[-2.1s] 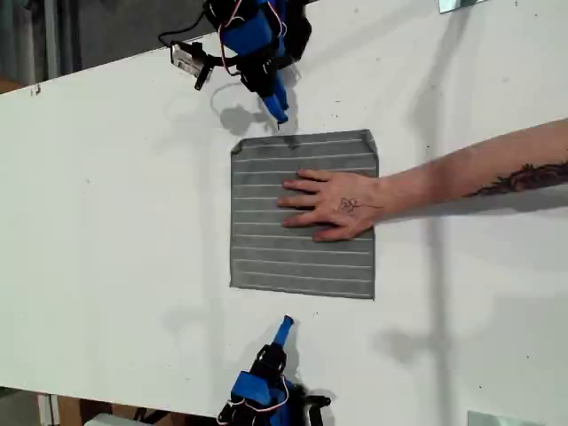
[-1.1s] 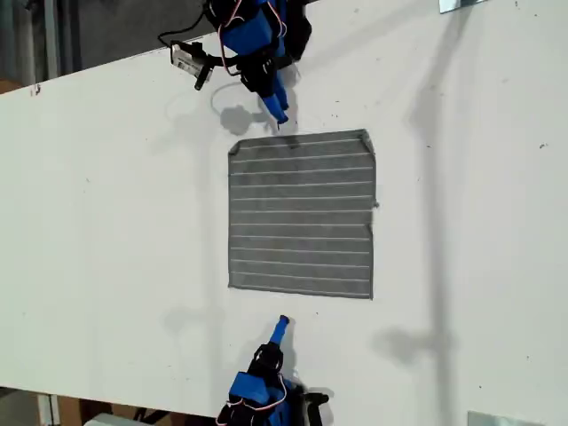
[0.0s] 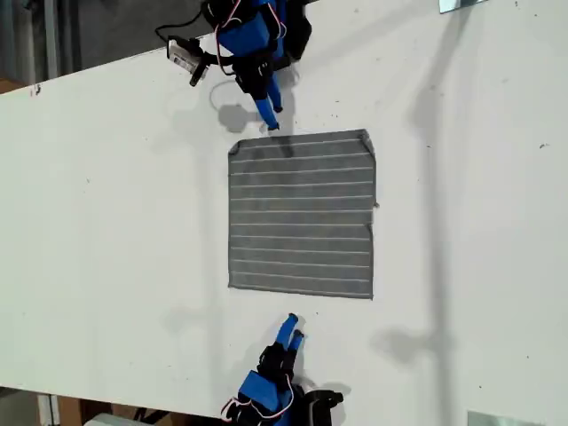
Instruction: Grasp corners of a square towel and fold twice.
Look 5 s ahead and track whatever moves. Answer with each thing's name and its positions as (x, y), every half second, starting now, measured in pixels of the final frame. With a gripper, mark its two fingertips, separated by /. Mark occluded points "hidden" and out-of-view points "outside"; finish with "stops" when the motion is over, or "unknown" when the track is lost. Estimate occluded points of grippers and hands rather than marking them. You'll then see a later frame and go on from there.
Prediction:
left gripper: (274, 129)/(279, 111) (268, 146)/(268, 127) (335, 143)/(327, 131) (383, 145)/(368, 137) (378, 154)/(364, 144) (368, 145)/(362, 140) (367, 145)/(362, 140) (367, 145)/(362, 140) (367, 145)/(362, 140) (362, 147)/(357, 143) (347, 149)/(343, 145)
right gripper: (294, 315)/(300, 332) (287, 314)/(293, 331) (287, 314)/(293, 331) (287, 314)/(293, 331) (287, 314)/(293, 331) (291, 313)/(296, 329) (314, 306)/(313, 327) (355, 287)/(349, 310) (376, 265)/(370, 289) (367, 278)/(366, 287) (358, 276)/(357, 284)

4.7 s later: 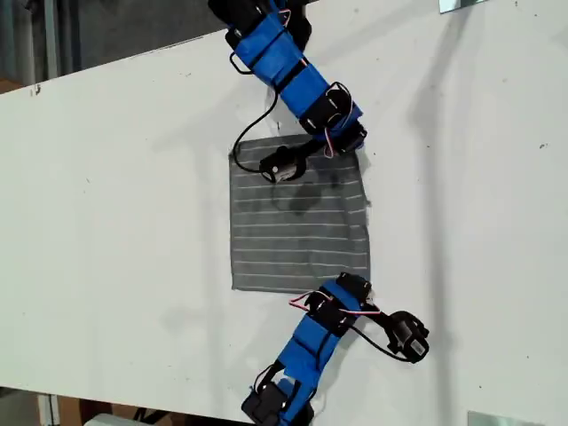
gray striped towel: (299, 216) (297, 218) (280, 219) (268, 220) (266, 221) stops
left gripper: (359, 148)/(355, 144) (340, 150)/(335, 146) (296, 151)/(296, 146) (263, 152)/(264, 146) (250, 156)/(252, 150) (250, 156)/(253, 150) (256, 151)/(258, 145) (262, 148)/(265, 142) (269, 148)/(268, 135) (276, 148)/(271, 127) (270, 155)/(262, 129)
right gripper: (365, 280)/(363, 288) (352, 275)/(351, 284) (305, 284)/(304, 291) (268, 289)/(268, 296) (256, 288)/(256, 295) (255, 289)/(256, 296) (256, 293)/(258, 299) (267, 292)/(267, 298) (273, 286)/(272, 300) (280, 281)/(277, 302) (267, 289)/(266, 314)

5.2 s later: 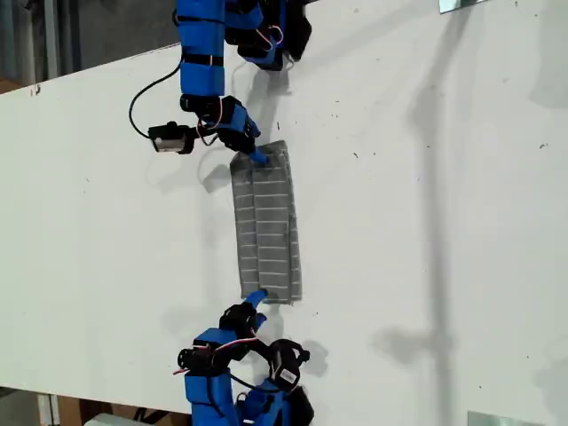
gray striped towel: (265, 224) (265, 224) (267, 229) (264, 225) (253, 189) (250, 168) (247, 177) (247, 195) stops
left gripper: (267, 162)/(259, 135) (272, 166)/(262, 132) (272, 172)/(265, 147) (268, 169)/(267, 159) (261, 133)/(261, 123) (255, 111)/(256, 101) (237, 142)/(236, 131) (228, 188)/(225, 175) (231, 213)/(220, 192) (207, 218)/(196, 194) (242, 165)/(239, 144)
right gripper: (264, 291)/(264, 317) (271, 298)/(271, 325) (272, 313)/(281, 336) (271, 319)/(285, 338) (272, 318)/(284, 335) (277, 319)/(285, 333) stops

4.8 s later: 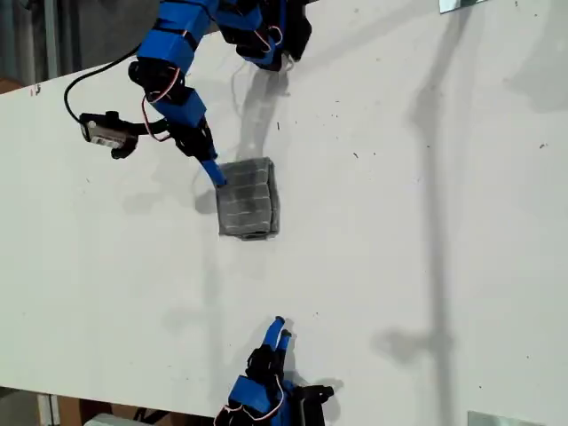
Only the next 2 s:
left gripper: (223, 184)/(216, 158) (272, 137)/(273, 124) (282, 127)/(284, 115) (290, 120)/(291, 109) (296, 115)/(296, 104)

